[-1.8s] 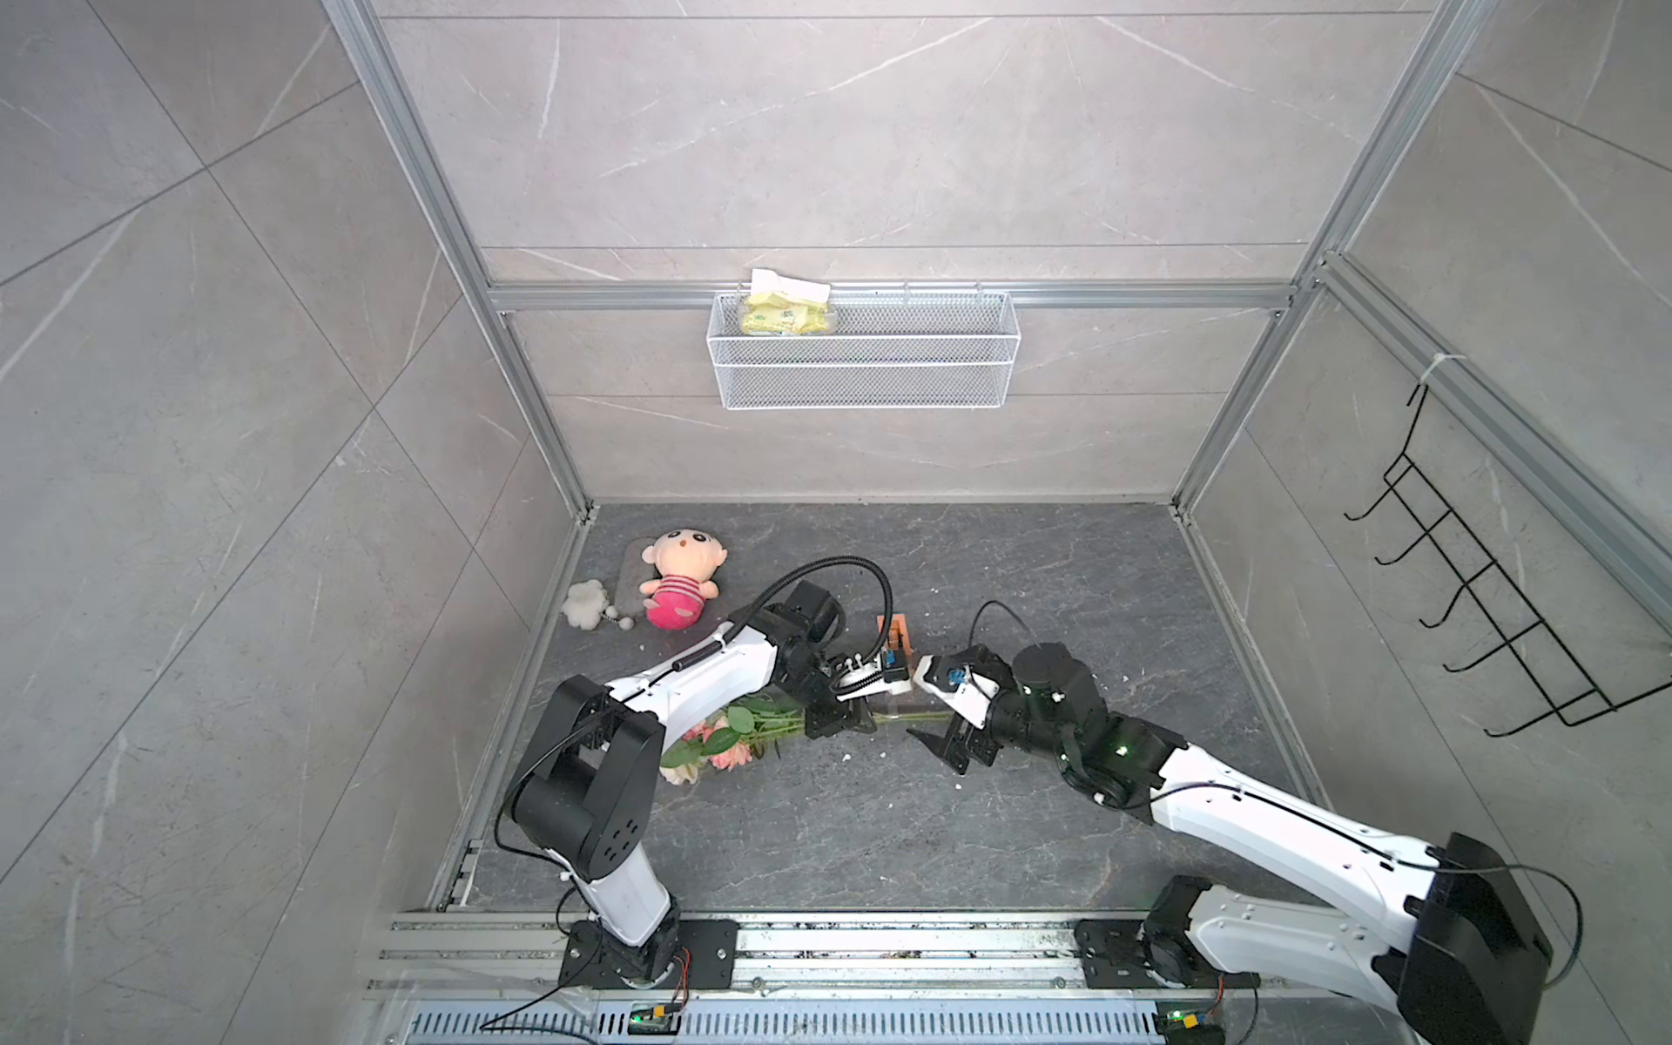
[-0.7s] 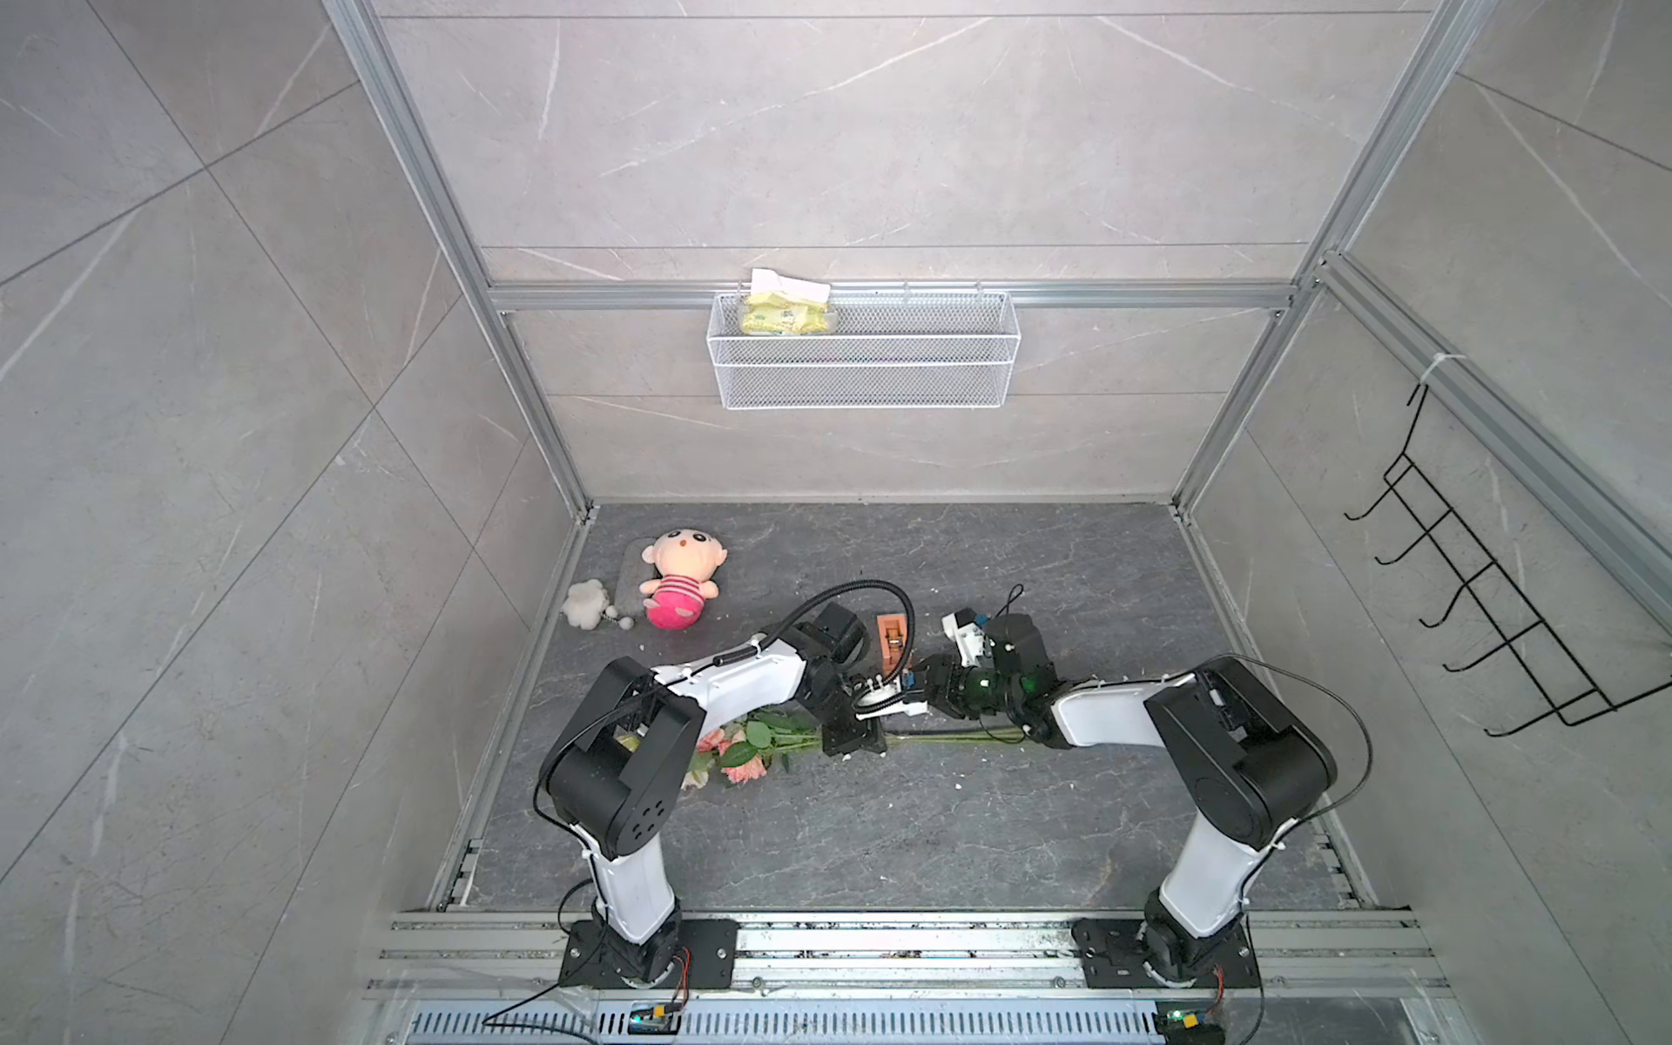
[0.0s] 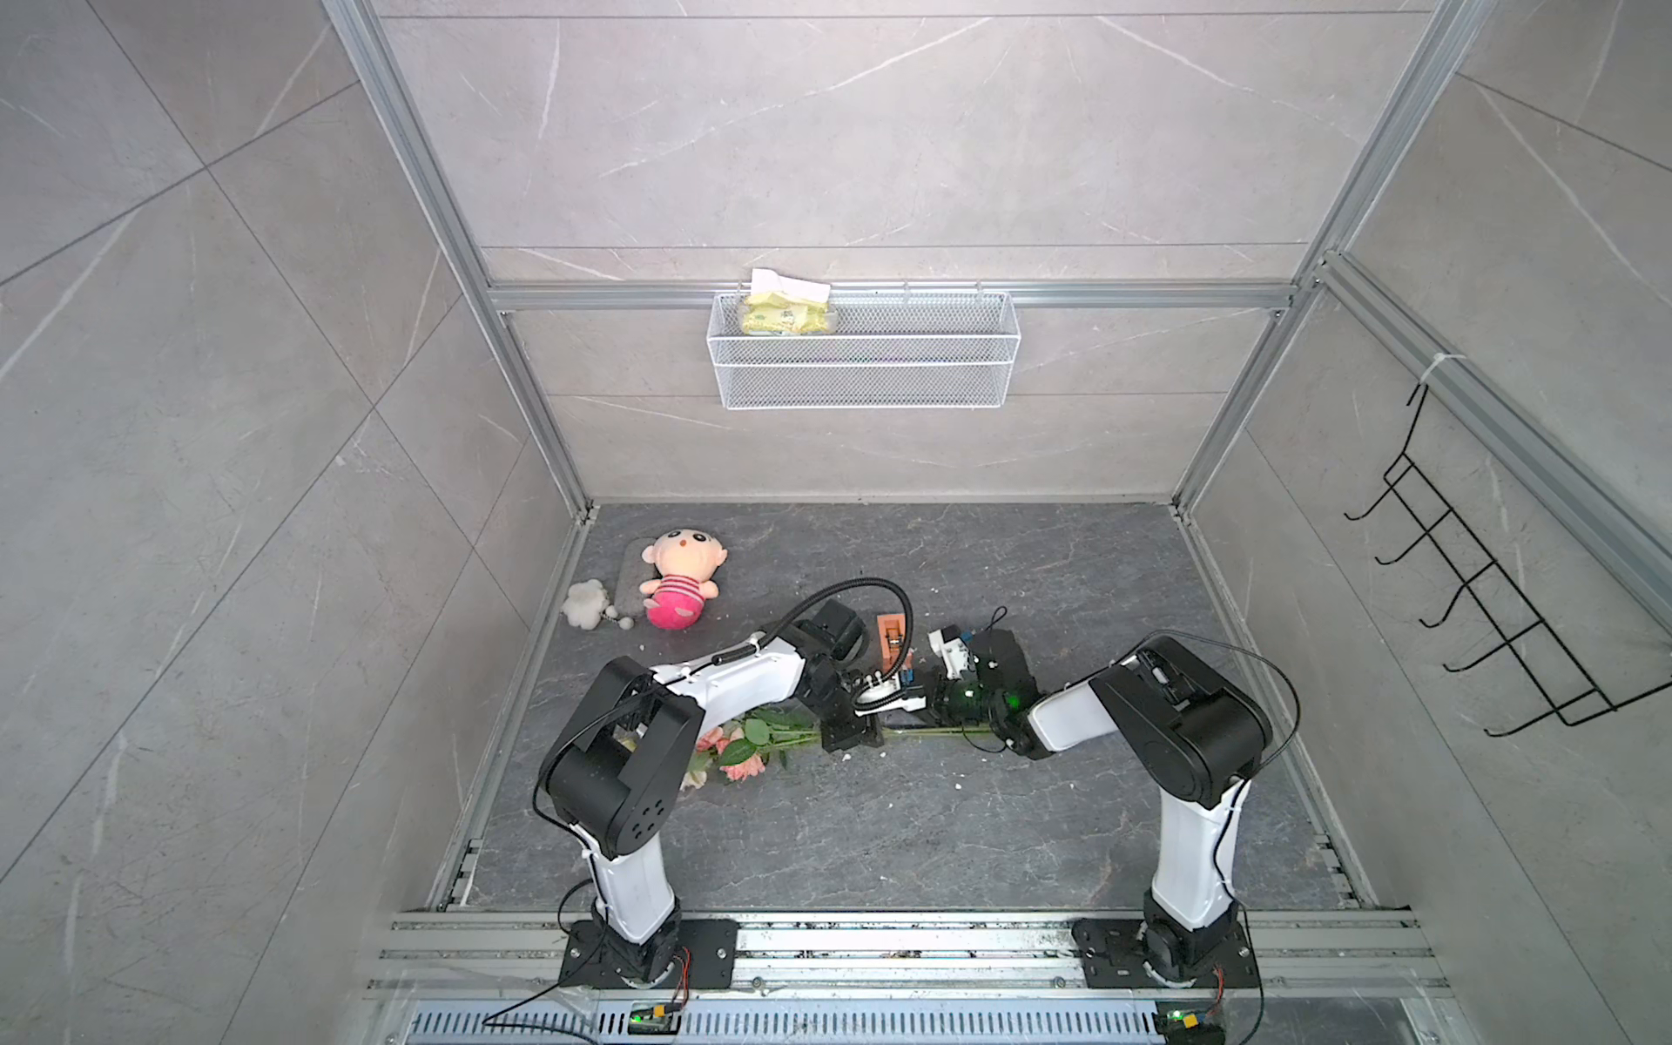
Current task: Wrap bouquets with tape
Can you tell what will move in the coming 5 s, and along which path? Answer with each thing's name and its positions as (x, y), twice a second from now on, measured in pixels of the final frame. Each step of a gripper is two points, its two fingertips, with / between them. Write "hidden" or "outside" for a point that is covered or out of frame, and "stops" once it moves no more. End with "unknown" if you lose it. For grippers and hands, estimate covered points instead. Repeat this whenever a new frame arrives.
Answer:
bouquet of pink flowers: (781, 737) (781, 726) (781, 716) (784, 711) (786, 706) (786, 704) (786, 703) (782, 711) (777, 722) (775, 730) (774, 736)
robot's left gripper: (879, 742)/(880, 745) (874, 738)/(875, 741) (873, 704)/(874, 708) (882, 681)/(883, 684) (885, 685)/(886, 688) (886, 680)/(887, 683) (884, 680)/(885, 682) (879, 694)/(880, 697) (877, 711)/(878, 713) (874, 721)/(875, 723) (877, 729)/(877, 732)
robot's right gripper: (889, 696)/(890, 696) (897, 689)/(908, 697) (992, 631)/(1014, 634) (997, 713)/(1018, 675) (892, 734)/(927, 681) (887, 701)/(901, 679) (897, 703)/(906, 686) (895, 675)/(909, 656) (918, 686)/(940, 651) (921, 748)/(939, 673) (903, 726)/(910, 682)

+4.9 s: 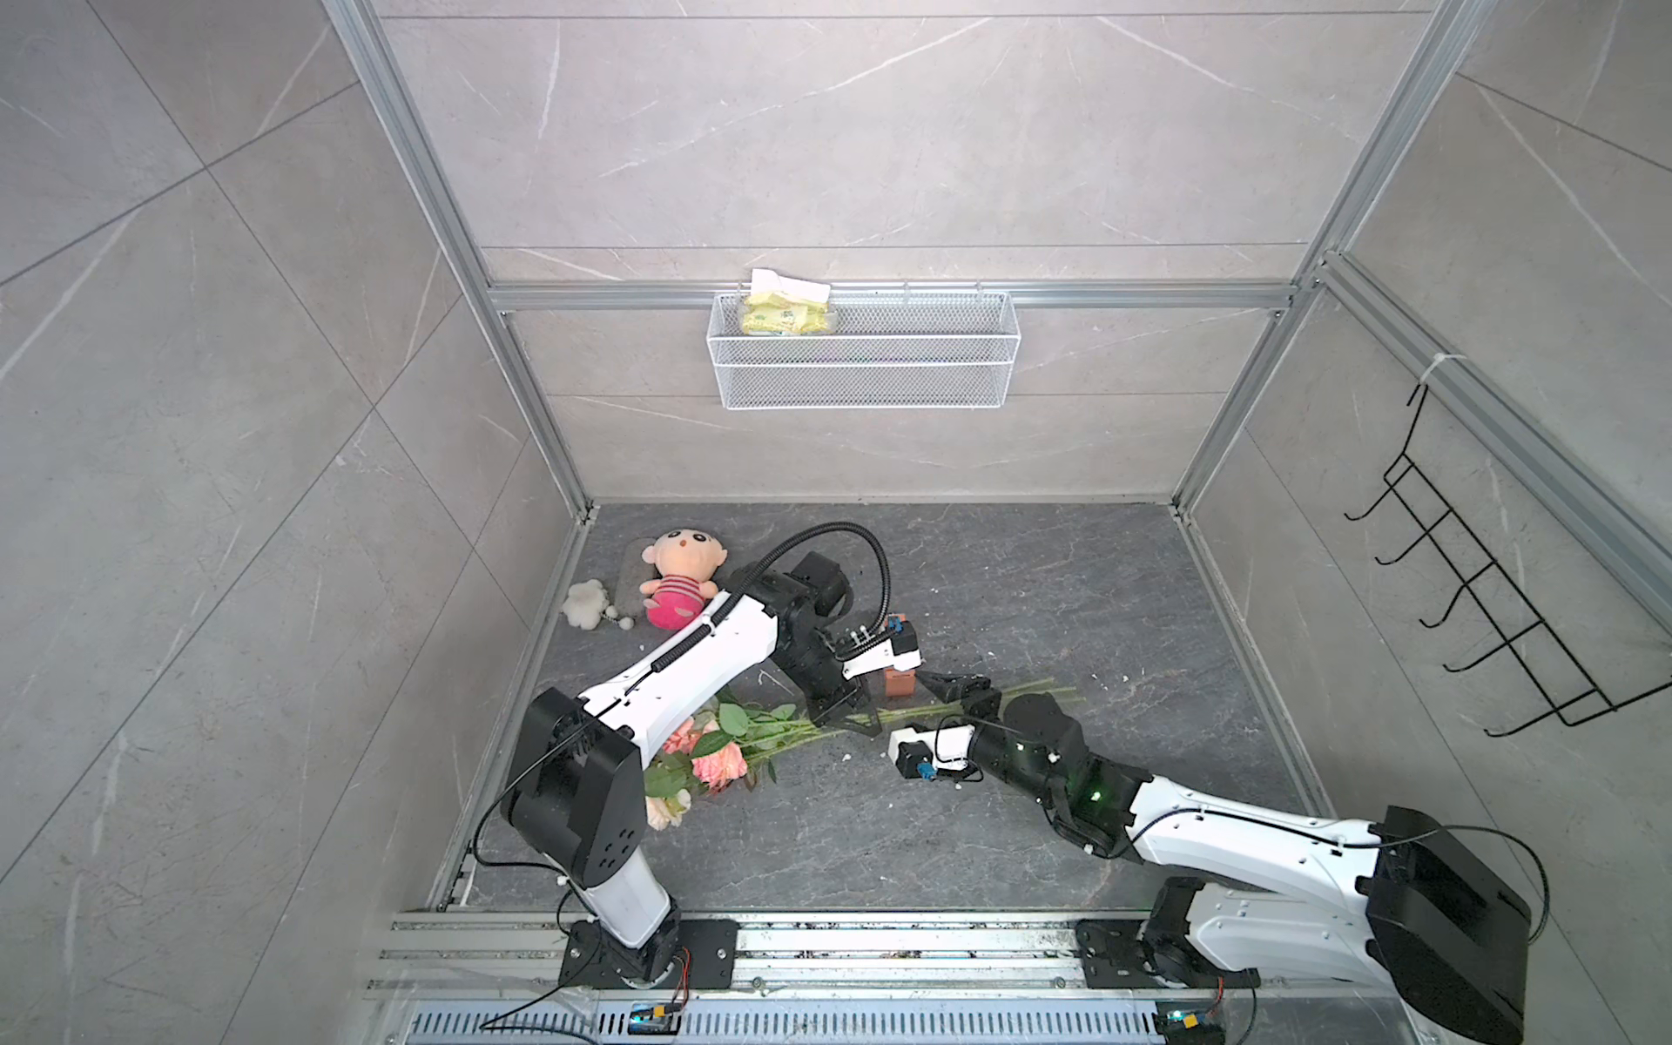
robot's left gripper: (875, 730)/(876, 732) (879, 725)/(880, 727) (877, 724)/(878, 726) (876, 722)/(877, 724) (872, 728)/(872, 730) (868, 729)/(869, 731) (867, 727)/(868, 729) (866, 727)/(867, 729) (866, 722)/(867, 724) (877, 689)/(878, 692) (877, 678)/(878, 681)
robot's right gripper: (908, 723)/(917, 673) (890, 718)/(893, 692) (892, 714)/(894, 693) (900, 706)/(904, 683) (904, 691)/(910, 668) (919, 724)/(923, 689) (887, 727)/(887, 693) (882, 725)/(881, 707) (916, 765)/(910, 685) (917, 742)/(957, 673) (890, 754)/(922, 708)

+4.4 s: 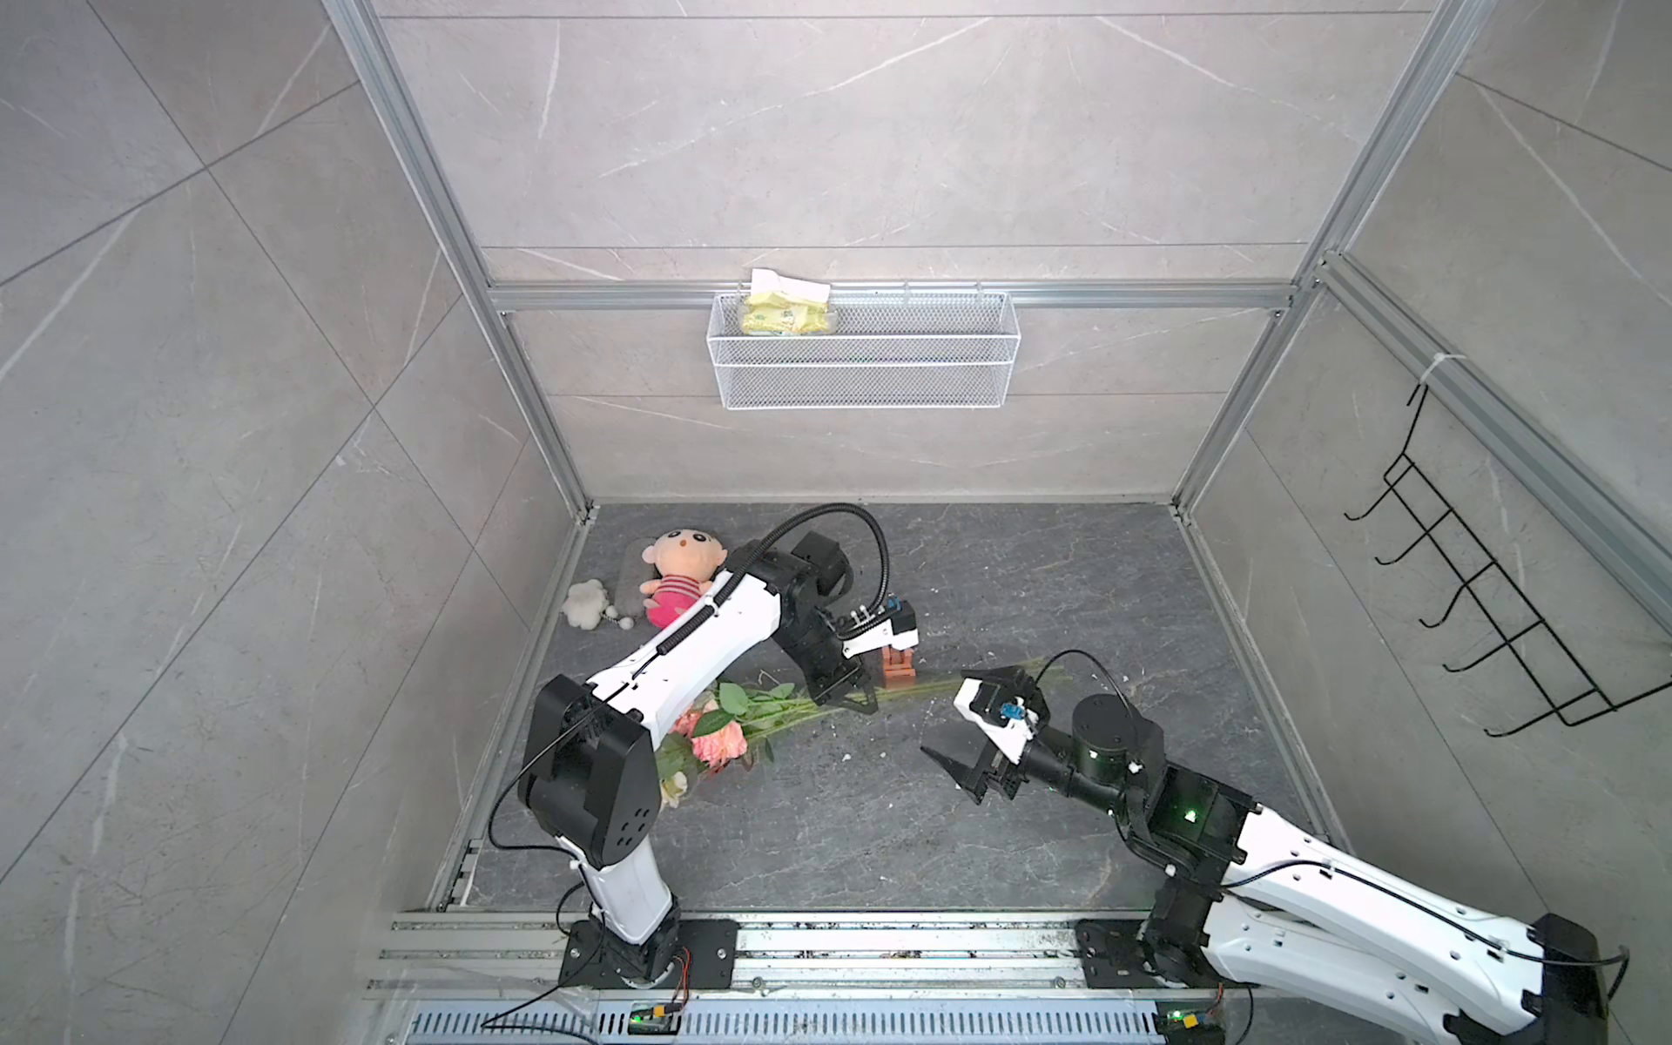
robot's right gripper: (923, 746)/(961, 674) (888, 755)/(919, 709) (871, 729)/(905, 681) (862, 717)/(892, 670) (868, 722)/(892, 681) (872, 714)/(895, 676) (897, 676)/(921, 643) (893, 739)/(895, 702) (874, 713)/(872, 687) (884, 690)/(883, 673) (884, 686)/(883, 680)

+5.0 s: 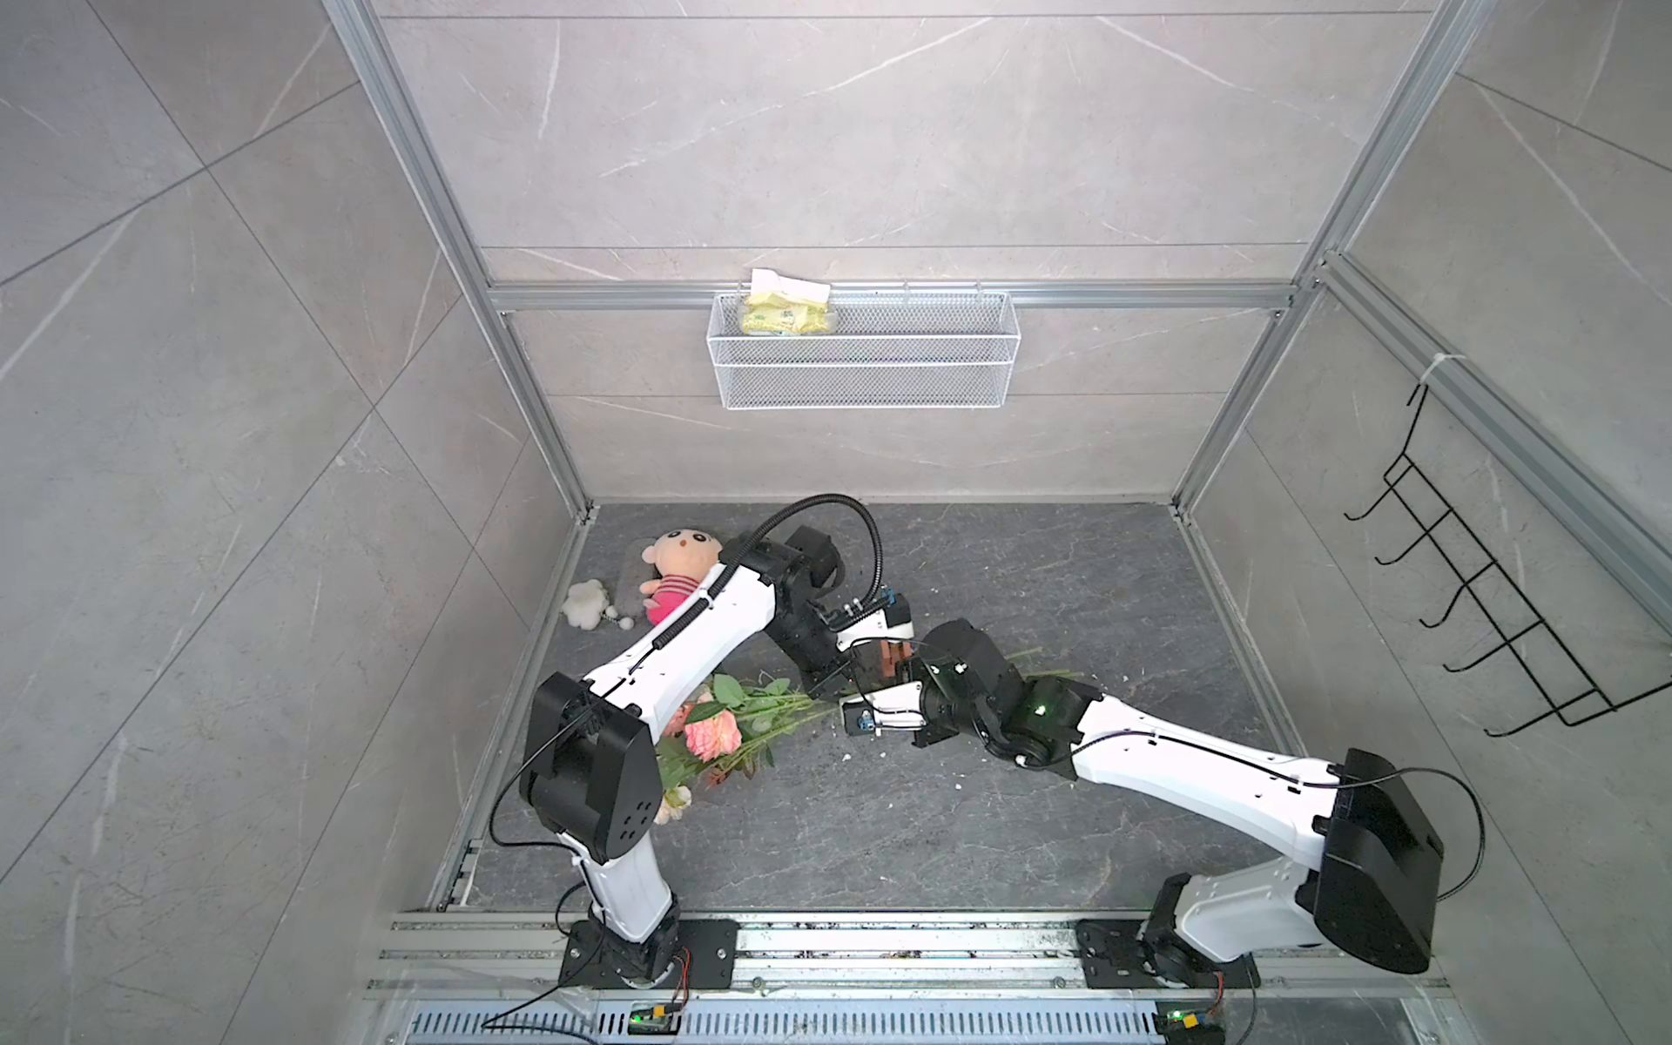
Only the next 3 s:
bouquet of pink flowers: (773, 711) (777, 731) (781, 752) stops
robot's left gripper: (869, 705)/(870, 707) (857, 727)/(858, 729) (859, 749)/(861, 755) (851, 712)/(867, 759) (619, 669)/(690, 662) (616, 681)/(678, 667) (632, 663)/(692, 654)
robot's right gripper: (884, 686)/(883, 679) (906, 733)/(907, 666) (968, 695)/(1009, 634) (985, 667)/(1040, 622) (1054, 655)/(1121, 654) (1060, 644)/(1126, 649) (1061, 641)/(1126, 646)

